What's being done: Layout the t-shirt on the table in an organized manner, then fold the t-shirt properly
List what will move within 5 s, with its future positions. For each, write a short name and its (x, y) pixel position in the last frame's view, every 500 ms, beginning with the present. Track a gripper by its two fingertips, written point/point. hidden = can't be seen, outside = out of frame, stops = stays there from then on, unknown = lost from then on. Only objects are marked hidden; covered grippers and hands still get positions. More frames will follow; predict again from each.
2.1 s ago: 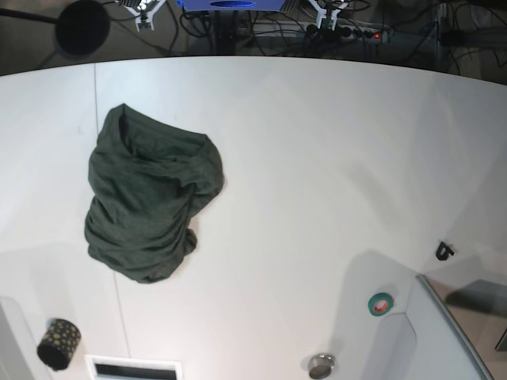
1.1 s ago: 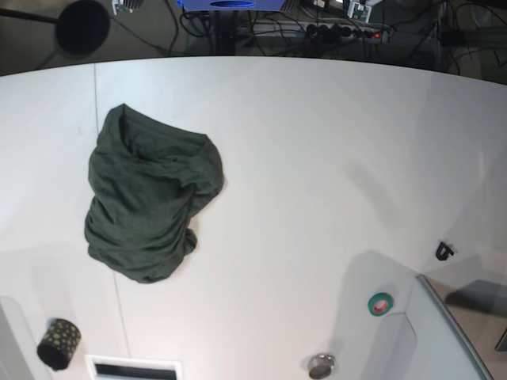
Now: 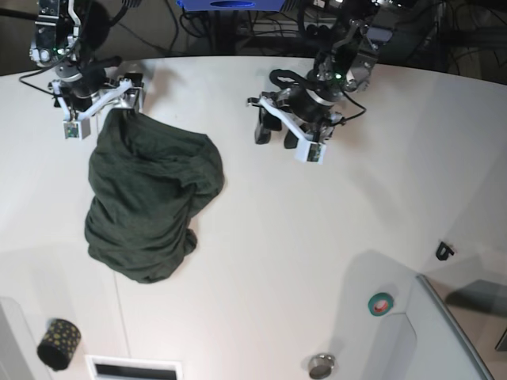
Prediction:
dark green t-shirt: (149, 194) (148, 195) (144, 197) (143, 202) (141, 213) (141, 217) (135, 216) stops
robot's left gripper: (284, 143)/(260, 139) (239, 164)/(215, 160) (195, 157)/(190, 156) (200, 180)/(199, 179) (212, 262)/(211, 261) (285, 340)/(285, 340) (189, 235)/(188, 235) (173, 159)/(149, 157) (194, 180)/(168, 162) (171, 165)/(158, 138) (170, 194)/(158, 167)
robot's right gripper: (138, 122)/(102, 119) (137, 136)/(103, 132) (119, 131)/(114, 131) (113, 131)/(112, 131) (80, 197)/(78, 197) (42, 293)/(40, 293) (63, 239)/(62, 239) (65, 219)/(63, 219) (51, 218)/(50, 218) (54, 217)/(52, 217) (58, 215)/(57, 215)

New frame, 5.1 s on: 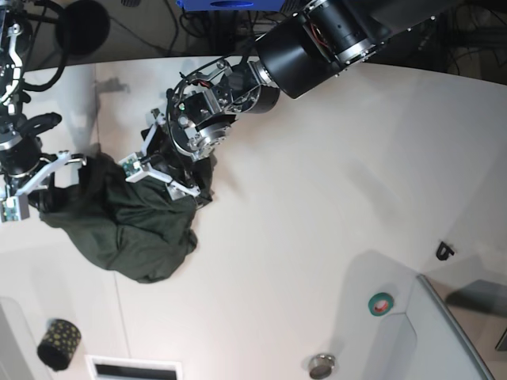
dark green t-shirt: (132, 214) (132, 217) (131, 224) (125, 236) (147, 273) (194, 277) (231, 301) (235, 313) (239, 326) (251, 321) (330, 315)
robot's left gripper: (169, 192)/(157, 166) (158, 187)/(157, 187) (193, 260)/(193, 259) (227, 296)/(226, 295) (301, 345)/(300, 344) (317, 377)/(316, 376) outside outside outside outside outside
robot's right gripper: (58, 215)/(57, 215) (58, 215)/(57, 215) (61, 216)/(60, 217) (31, 287)/(29, 288) (14, 344)/(12, 344) (74, 375)/(73, 376) outside outside outside outside outside

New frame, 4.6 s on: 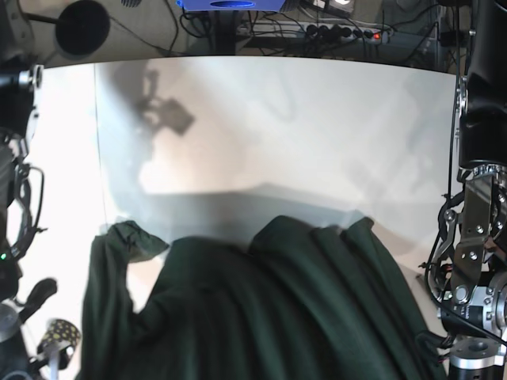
dark green t-shirt: (255, 314) (349, 315) (258, 282) (239, 261) (232, 253) (232, 252) stops
robot's left gripper: outside outside outside (241, 354)/(235, 340) outside/(245, 342) (234, 375)/(222, 332) (230, 347)/(191, 312) (301, 255)/(266, 218) (390, 241)/(342, 218) (404, 199)/(353, 183) (395, 191)/(388, 190)
robot's right gripper: outside outside (95, 298)/(94, 300) (55, 218)/(54, 218) (51, 249)/(49, 250) (56, 241)/(55, 242) (57, 237)/(56, 237) (60, 289)/(59, 289) (85, 306)/(65, 315) (111, 202)/(77, 219) (122, 206)/(91, 214)

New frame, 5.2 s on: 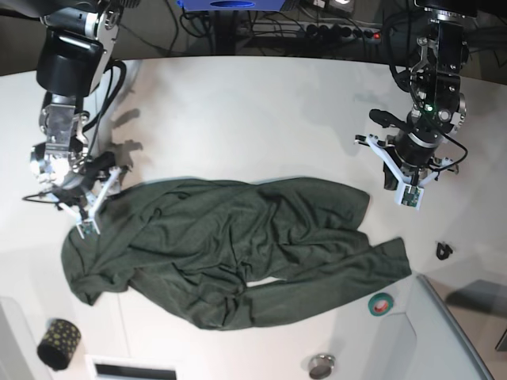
robot's left gripper: (390, 185)/(389, 184) (413, 184)/(413, 184) (426, 175)/(426, 175) (400, 185)/(399, 185) (404, 167)/(403, 167) (404, 176)/(403, 176) (404, 172)/(403, 172) (404, 169)/(403, 169) stops
robot's right gripper: (117, 202)/(93, 208) (115, 210)/(114, 210) (85, 205)/(84, 205) (128, 286)/(127, 286) (135, 281)/(107, 297) (155, 205)/(126, 215) (175, 208)/(152, 215) (152, 203)/(149, 204) (167, 205)/(144, 213) (174, 200)/(156, 206) (169, 208)/(169, 208)

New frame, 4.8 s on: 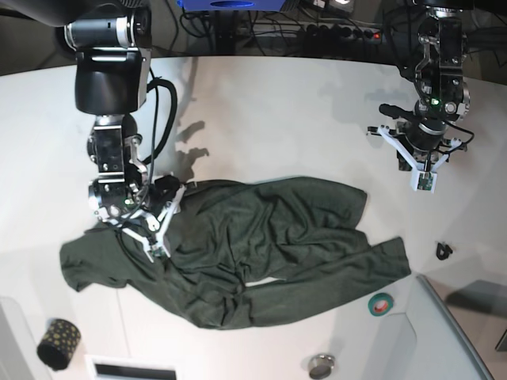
dark green t-shirt: (233, 253) (228, 249) (223, 245) (218, 241) (211, 235) (205, 229) (202, 226) (202, 226) (205, 230) (209, 234) (213, 238)
robot's left gripper: (403, 165)/(403, 165) (418, 167)/(417, 167) (395, 175)/(395, 175) (399, 176)/(399, 176) (397, 177)/(396, 177) (399, 169)/(398, 169) (399, 168)/(398, 168) (399, 170)/(398, 170) (399, 164)/(398, 164) stops
robot's right gripper: (176, 211)/(159, 216) (150, 201)/(149, 201) (103, 174)/(102, 174) (76, 116)/(74, 117) (84, 111)/(83, 111) (109, 136)/(87, 146) (58, 89)/(39, 92) (94, 90)/(74, 95) (103, 96)/(83, 102) (81, 83)/(78, 84) (122, 195)/(120, 197)

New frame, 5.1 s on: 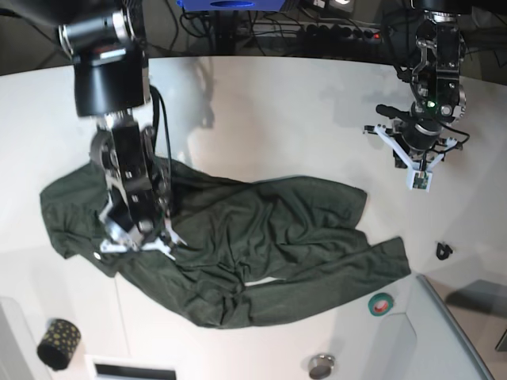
dark green t-shirt: (214, 239) (213, 239) (213, 238) (212, 236) (211, 236) (214, 236) (214, 237) (213, 237) (212, 237) (214, 224) (213, 216)
robot's left gripper: (399, 163)/(399, 163) (403, 163)/(402, 163) (402, 163)/(402, 163) (403, 160)/(402, 160) (406, 161)/(405, 161) (419, 158)/(418, 158) (416, 156)/(415, 155) (356, 206)/(355, 205) (327, 196)/(326, 196) (357, 171)/(357, 171) (402, 170)/(402, 170)
robot's right gripper: (139, 212)/(137, 215) (110, 168)/(75, 189) (127, 152)/(93, 168) (88, 148)/(86, 149) (54, 172)/(52, 173) (125, 249)/(105, 270) (64, 231)/(36, 234) (56, 244)/(33, 241) (46, 216)/(45, 216) (22, 189)/(21, 188) (73, 186)/(56, 191)

